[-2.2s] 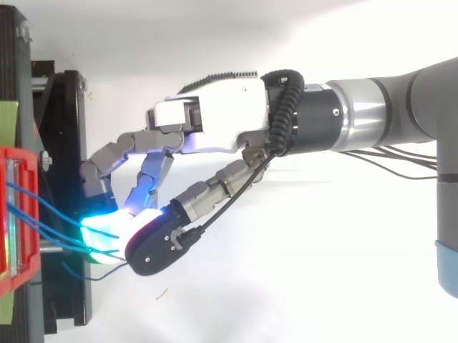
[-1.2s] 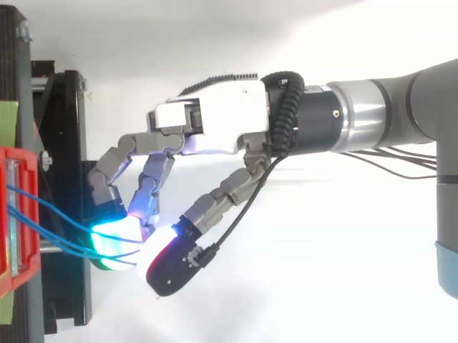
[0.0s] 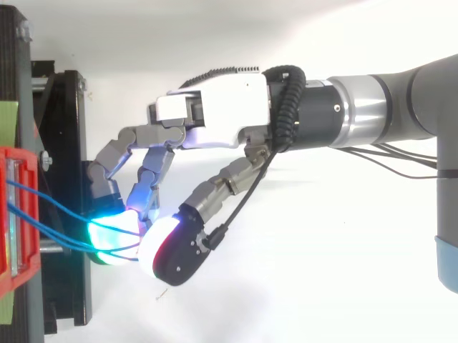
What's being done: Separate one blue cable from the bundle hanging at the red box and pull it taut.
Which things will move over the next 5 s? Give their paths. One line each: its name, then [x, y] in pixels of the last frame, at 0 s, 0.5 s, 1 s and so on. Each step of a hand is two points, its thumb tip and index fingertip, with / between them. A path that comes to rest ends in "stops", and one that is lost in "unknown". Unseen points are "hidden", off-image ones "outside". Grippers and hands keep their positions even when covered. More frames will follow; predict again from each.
blue cable: [90, 222] [102, 215] [98, 220] [100, 222] [100, 225] [101, 226] [100, 224] [99, 221] stops
blue cable: [84, 245] [93, 242] [90, 247] stops
blue cable: [82, 249] [87, 244] [87, 252] [90, 256] stops
robot hand with glowing fingertips: [152, 275]/[114, 263] [151, 274]/[119, 259] [162, 286]/[129, 266] [174, 285]/[138, 266] [171, 284]/[139, 269] [174, 285]/[139, 267] [170, 280]/[139, 266] [163, 275]/[139, 264] [162, 274]/[138, 264] [169, 279]/[136, 265] [172, 279]/[138, 264]

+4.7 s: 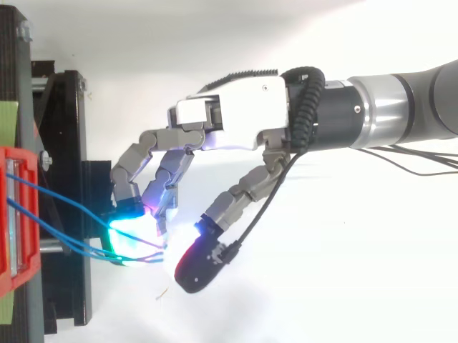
blue cable: [100, 222] [101, 218] [102, 214] [104, 215] [106, 215] [106, 215] [106, 215] [102, 207] [98, 205] [97, 204] [95, 202]
blue cable: [93, 249] [92, 247] [92, 246] [94, 247] [96, 249] [96, 251] [95, 252] [82, 253] [76, 252] stops
blue cable: [90, 256] [90, 255] [90, 253] [91, 257] [72, 269] [70, 271] [73, 269] stops
robot hand with glowing fingertips: [174, 282]/[135, 265] [171, 278]/[141, 263] [169, 274]/[147, 260] [177, 280]/[147, 261] [182, 283]/[149, 261] [183, 282]/[150, 260] [184, 279]/[150, 260] [173, 262]/[145, 256] [164, 246]/[144, 254] [153, 229]/[143, 254] [150, 243]/[137, 251]

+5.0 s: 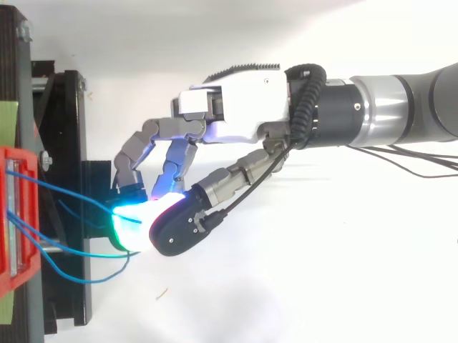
blue cable: [95, 202] [97, 209] [98, 209] [102, 221] [108, 227] [114, 226] [118, 198] [118, 168] [125, 176] [134, 180] [142, 183]
blue cable: [77, 252] [76, 252] [76, 253] [78, 253] [80, 252] [82, 251] [88, 245] [89, 244] [89, 246] stops
robot hand with glowing fingertips: [150, 243]/[137, 251] [155, 254]/[137, 253] [157, 252]/[139, 255] [169, 264]/[150, 276] [177, 265]/[157, 280] [176, 253]/[157, 265] [168, 215]/[150, 226] [165, 178]/[149, 185] [175, 184]/[165, 190] [197, 190]/[183, 194] [215, 196]/[198, 197]

